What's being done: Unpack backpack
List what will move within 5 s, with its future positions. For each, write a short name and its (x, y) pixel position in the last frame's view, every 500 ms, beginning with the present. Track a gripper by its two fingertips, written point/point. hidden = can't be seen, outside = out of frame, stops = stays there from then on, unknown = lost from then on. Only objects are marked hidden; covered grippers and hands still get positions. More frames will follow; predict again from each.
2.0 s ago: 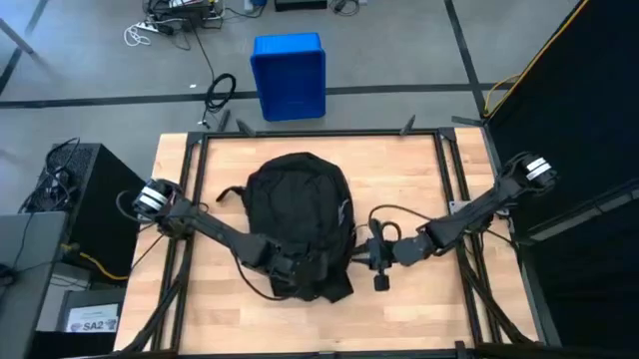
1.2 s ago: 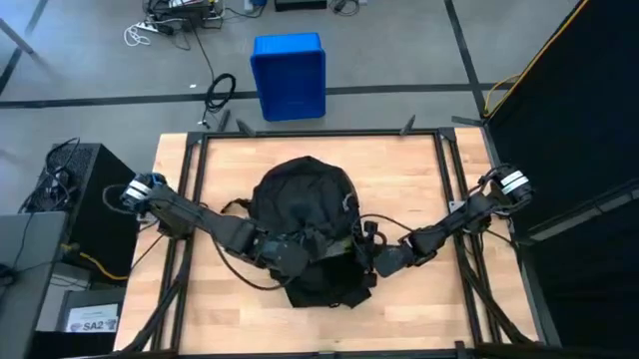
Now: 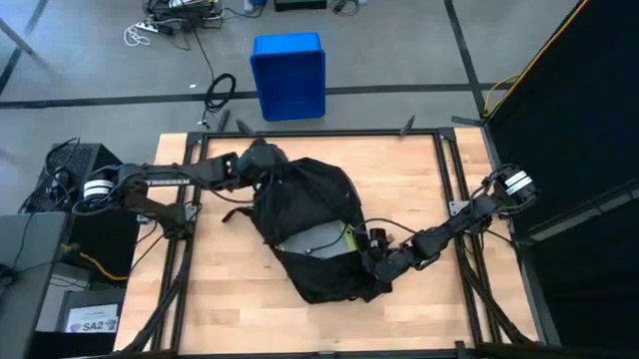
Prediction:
black backpack: (318, 229) (323, 239) (323, 241) (322, 240) (321, 239) (321, 239) (323, 237) (326, 235) (329, 232) (336, 235) (337, 236)
black cable: (336, 239) (345, 250) (346, 251) (346, 250) (346, 249) (346, 248) (348, 248) (351, 247) (353, 246) stops
gray laptop: (313, 233) (324, 246) (325, 248) (325, 247) (324, 246) (324, 245) (326, 245) (329, 244) (332, 244) stops
green notebook: (337, 235) (347, 249) (348, 250) (348, 249) (348, 249) (348, 248) (349, 247) (352, 245) (355, 242) (359, 241) (357, 237)
left gripper: (287, 182)/(289, 184) (295, 165)/(294, 168) (295, 200)/(295, 208) (294, 248)/(295, 261) (297, 256)/(303, 269) (301, 254)/(313, 265) (308, 252)/(320, 260) (317, 249)/(326, 254) (327, 246)/(331, 249) (328, 234)/(330, 236) (315, 210)/(318, 212)
right gripper: (357, 259)/(358, 262) (361, 266)/(362, 269) (361, 266)/(362, 269) (361, 265)/(362, 268) (360, 265)/(361, 268) (360, 264)/(361, 267) (357, 263)/(358, 268) (352, 262)/(354, 270) (347, 261)/(349, 272) (343, 268)/(346, 277) (344, 276)/(346, 280)

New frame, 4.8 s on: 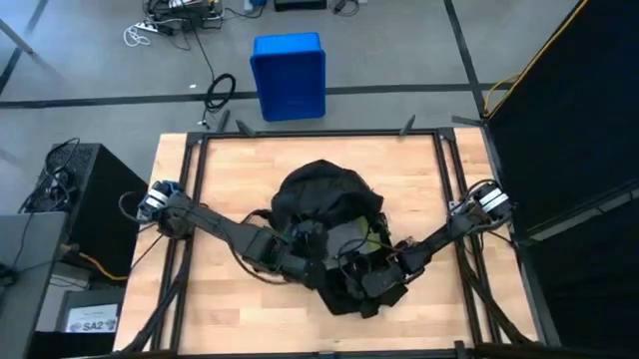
black cable: (357, 242) (353, 240) (357, 243) (360, 244) (360, 244) (361, 240) (358, 231) (356, 217) (358, 197) (370, 173) (398, 139)
left gripper: (321, 218)/(324, 220) (306, 196)/(308, 199) (299, 194)/(301, 197) (302, 198)/(303, 201) stops
right gripper: (344, 276)/(346, 280) (344, 276)/(346, 280) (346, 278)/(348, 282) (349, 270)/(353, 279) (345, 254)/(349, 268) (346, 247)/(348, 255) (342, 235)/(344, 239) (339, 210)/(340, 213) (343, 176)/(343, 179) (360, 135)/(359, 138) (391, 95)/(389, 98)

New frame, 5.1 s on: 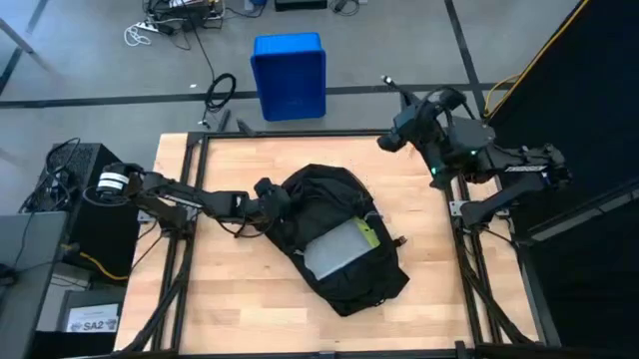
black backpack: (336, 238) (336, 238) (336, 238) (334, 241) (332, 243) (329, 245) (329, 249) (333, 245) (336, 239) (340, 233) (339, 231)
black cable: (404, 132) (401, 170) (421, 192) (423, 194) stops
gray laptop: (336, 245) (336, 245) (336, 245) (333, 248) (330, 251) (326, 253) (327, 258) (334, 254) (338, 249) (342, 243) (341, 240)
right gripper: (398, 88)/(396, 90) (380, 153)/(379, 156) (395, 185)/(393, 188) (381, 200)/(381, 207) (367, 214)/(368, 225) (353, 228)/(355, 243) (336, 233)/(336, 251) (344, 234)/(345, 250) (344, 232)/(347, 247) stops

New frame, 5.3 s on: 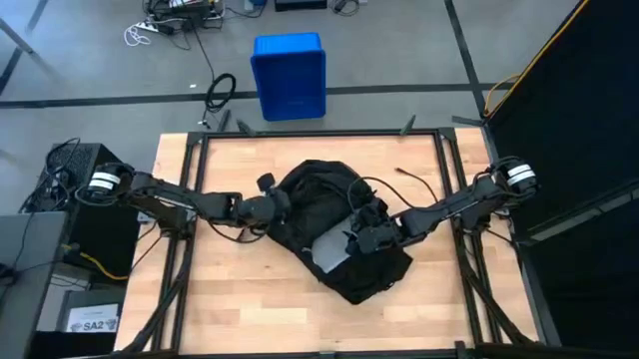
black backpack: (338, 230) (330, 225) (329, 224) (329, 224) (329, 222) (330, 219) (330, 218) (330, 218) (330, 218) (330, 222) (333, 235)
gray laptop: (339, 239) (331, 234) (329, 233) (329, 233) (330, 232) (330, 230) (330, 229) (330, 228) (330, 228) (330, 231) (333, 245)
left gripper: (304, 197)/(306, 204) (295, 186)/(303, 201) (298, 195)/(304, 213) (308, 224)/(312, 240) (313, 227)/(316, 242) (317, 223)/(318, 236) (318, 221)/(319, 231) (318, 219)/(318, 227) (314, 208)/(315, 216) (313, 208)/(314, 215) (311, 220)/(312, 227)
right gripper: (342, 231)/(346, 242) (342, 232)/(346, 241) (342, 232)/(346, 241) (342, 232)/(346, 241) (343, 233)/(347, 241) (344, 233)/(347, 241) (346, 234)/(349, 242) (348, 236)/(351, 242) (349, 237)/(351, 242) (353, 240)/(355, 245) (354, 245)/(356, 255)

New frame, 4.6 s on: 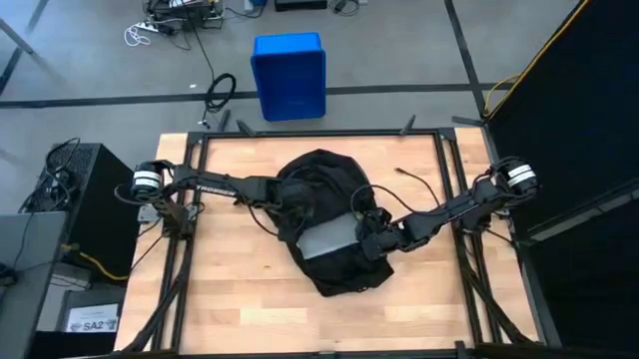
black backpack: (329, 222) (334, 238) (333, 237) (335, 235) (335, 234) (335, 234) (335, 234) (335, 234) (335, 234) (338, 231) (340, 228)
gray laptop: (329, 231) (334, 248) (334, 248) (336, 247) (336, 247) (336, 247) (335, 247) (335, 247) (335, 247) (338, 243) (341, 237)
left gripper: (313, 208)/(313, 215) (311, 223)/(312, 230) (317, 224)/(318, 232) (323, 223)/(324, 232) (326, 222)/(328, 234) (318, 205)/(322, 221) (314, 187)/(317, 204) (311, 184)/(315, 202) (309, 186)/(318, 199) (312, 184)/(317, 190) (312, 177)/(315, 180)
right gripper: (354, 240)/(356, 245) (354, 246)/(356, 257) (351, 241)/(353, 258) (346, 235)/(336, 254) (344, 233)/(334, 250) (345, 233)/(336, 249) (346, 233)/(336, 249) (346, 233)/(336, 248) (342, 236)/(338, 256) (350, 241)/(348, 259) (360, 252)/(358, 262)

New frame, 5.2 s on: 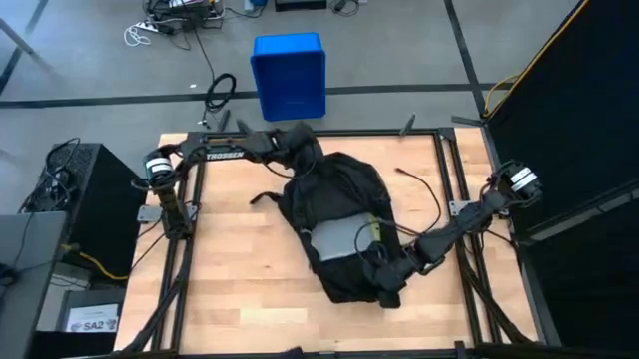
black backpack: (340, 226) (340, 227) (344, 238) (347, 252) (348, 254) (350, 250) (351, 249) (354, 249) (356, 245) stops
gray laptop: (342, 234) (342, 234) (344, 245) (345, 259) (346, 260) (349, 257) (350, 256) (353, 256) (354, 252) stops
green notebook: (359, 230) hidden hidden (339, 259) (340, 258) (343, 255) (344, 254) (347, 255) (348, 251) stops
left gripper: (310, 173)/(313, 176) (306, 173)/(309, 176) (306, 188)/(309, 191) (309, 199)/(312, 202) stops
right gripper: (363, 258)/(362, 263) (363, 261)/(362, 266) (365, 260)/(363, 269) (355, 255)/(354, 266) (352, 250)/(351, 261) (352, 249)/(352, 259) (353, 249)/(353, 259) (358, 249)/(357, 260) (358, 247)/(358, 257) (357, 243)/(357, 254) (354, 240)/(354, 252)

